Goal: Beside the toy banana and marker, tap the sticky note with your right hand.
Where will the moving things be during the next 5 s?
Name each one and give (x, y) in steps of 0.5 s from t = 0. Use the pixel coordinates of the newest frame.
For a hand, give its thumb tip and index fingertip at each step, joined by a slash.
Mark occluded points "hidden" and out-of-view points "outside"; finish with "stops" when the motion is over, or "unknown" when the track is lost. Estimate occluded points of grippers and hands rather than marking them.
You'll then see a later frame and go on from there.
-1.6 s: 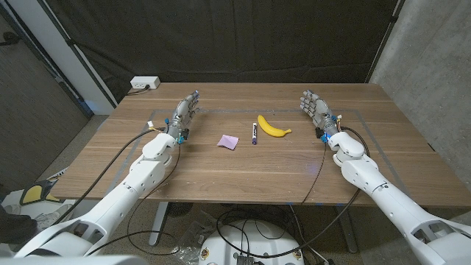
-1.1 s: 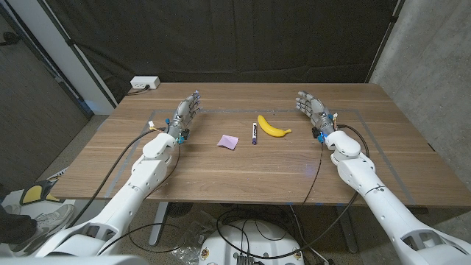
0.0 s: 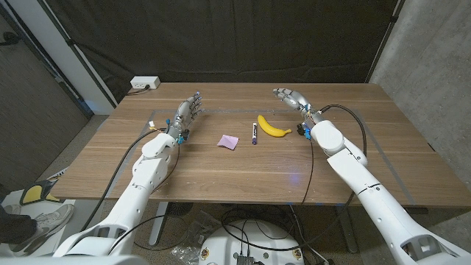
left robot hand: (193, 99)/(198, 93) (192, 100)/(198, 93) (191, 100)/(197, 93) (190, 100)/(197, 93) (187, 99)/(193, 93) (184, 99)/(190, 93) (180, 99)/(186, 93) (180, 99)/(185, 94) (180, 98)/(186, 92) (182, 97)/(188, 91) (183, 95)/(190, 90)
right robot hand: (283, 98)/(273, 91) (267, 100)/(261, 93) (251, 103)/(249, 95) (239, 108)/(238, 99) (232, 116)/(230, 107) (224, 124)/(222, 115) (219, 132)/(216, 124) (221, 139)/(217, 132) (222, 143)/(220, 137) (228, 142)/(227, 136) (234, 141)/(235, 136)

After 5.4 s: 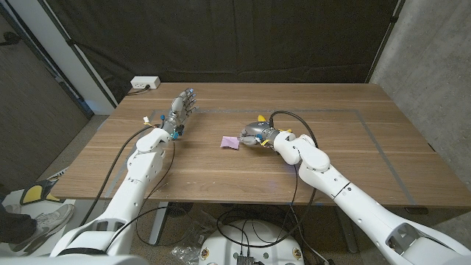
right robot hand: (239, 140)/(241, 135) (235, 138)/(232, 132) (224, 137)/(220, 132) (219, 141)/(216, 137) (222, 139)/(222, 140) (225, 138)/(228, 143) (227, 137)/(230, 143) (229, 137)/(230, 142) (230, 136)/(231, 141) stops

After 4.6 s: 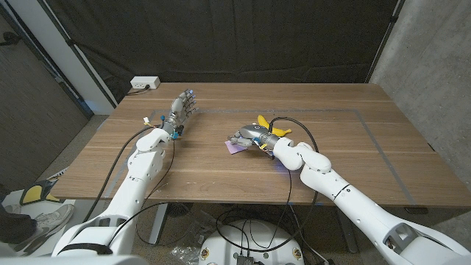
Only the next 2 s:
right robot hand: (231, 138)/(233, 143) (233, 136)/(234, 141) (235, 134)/(236, 140) (236, 125)/(232, 126) (242, 112)/(235, 111)

